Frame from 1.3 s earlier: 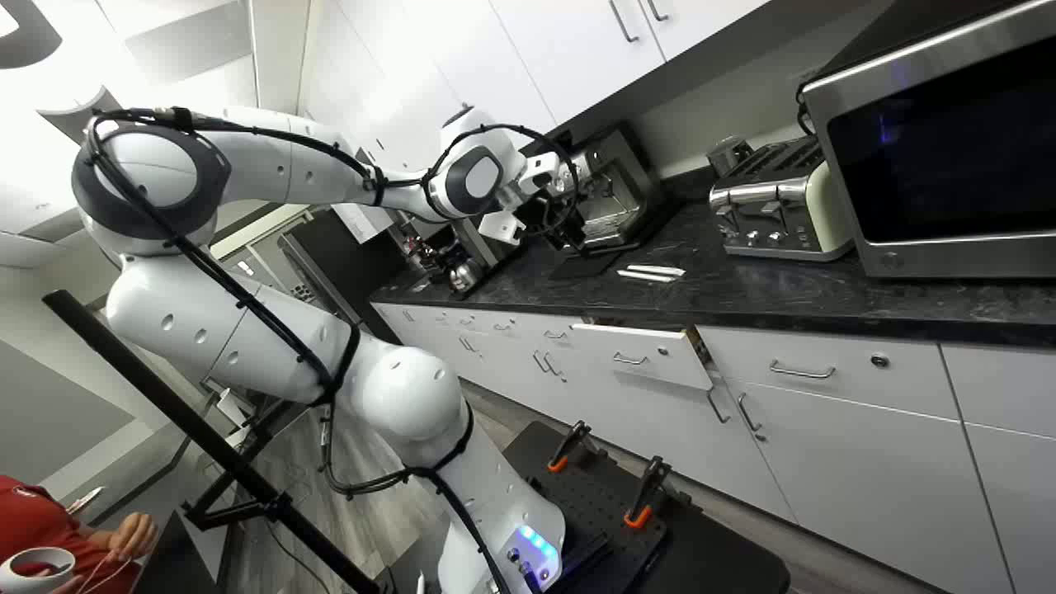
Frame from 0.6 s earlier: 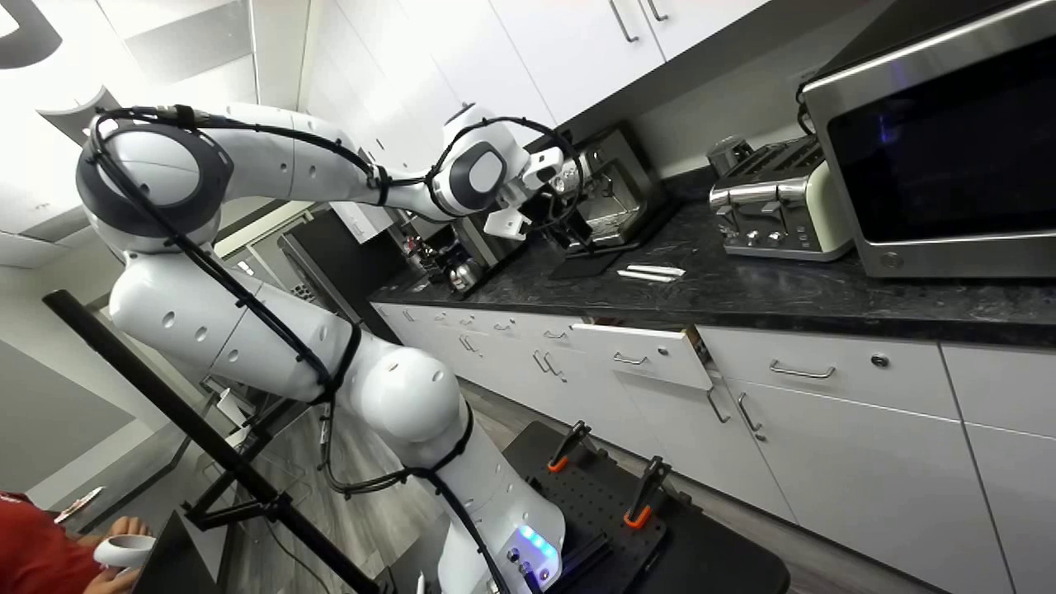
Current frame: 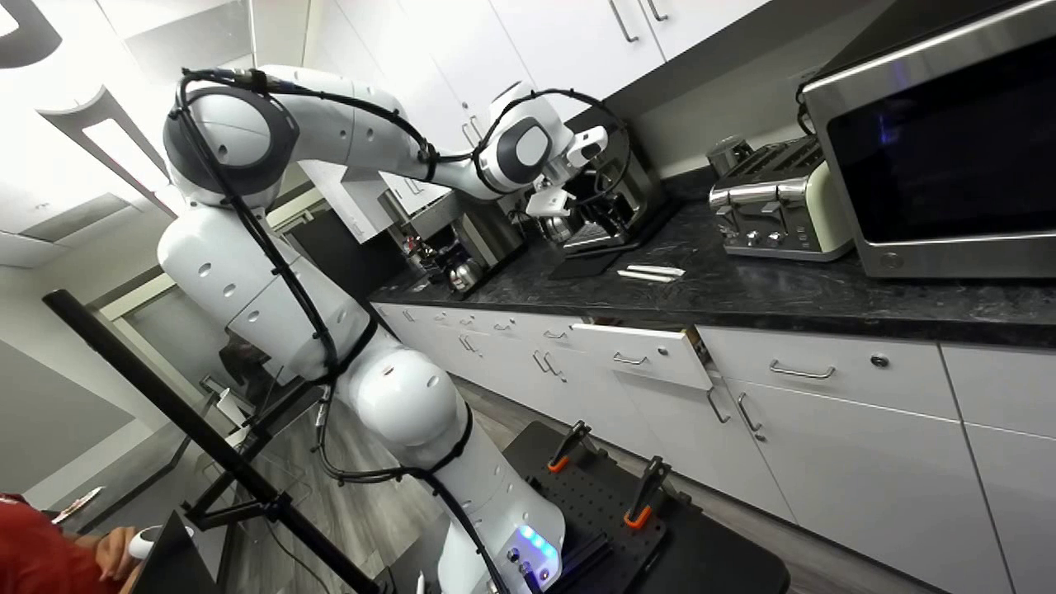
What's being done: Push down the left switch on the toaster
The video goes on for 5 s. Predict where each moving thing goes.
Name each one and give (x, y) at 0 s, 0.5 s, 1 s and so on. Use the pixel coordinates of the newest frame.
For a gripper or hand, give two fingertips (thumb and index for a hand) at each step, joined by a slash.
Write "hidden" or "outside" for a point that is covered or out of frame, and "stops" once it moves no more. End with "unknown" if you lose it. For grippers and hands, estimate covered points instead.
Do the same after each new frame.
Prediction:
toaster lever switch: (724, 210) (724, 210) (724, 210) (724, 210) (724, 210) (724, 210) (724, 212) (727, 224) stops
human hand on the left: (127, 561)/(144, 563) (117, 570)/(137, 572) (106, 579)/(131, 582) (115, 580)/(134, 581) outside outside outside outside outside outside (3, 563)/(25, 571)
gripper: (634, 233)/(615, 232) (644, 216)/(640, 216) (644, 216)/(644, 216) (679, 204)/(678, 204) (707, 205)/(706, 205) (717, 205)/(717, 205) (725, 210)/(724, 210) (729, 221)/(729, 221) (733, 228)/(733, 228) (733, 227)/(733, 227) (711, 190)/(711, 190)

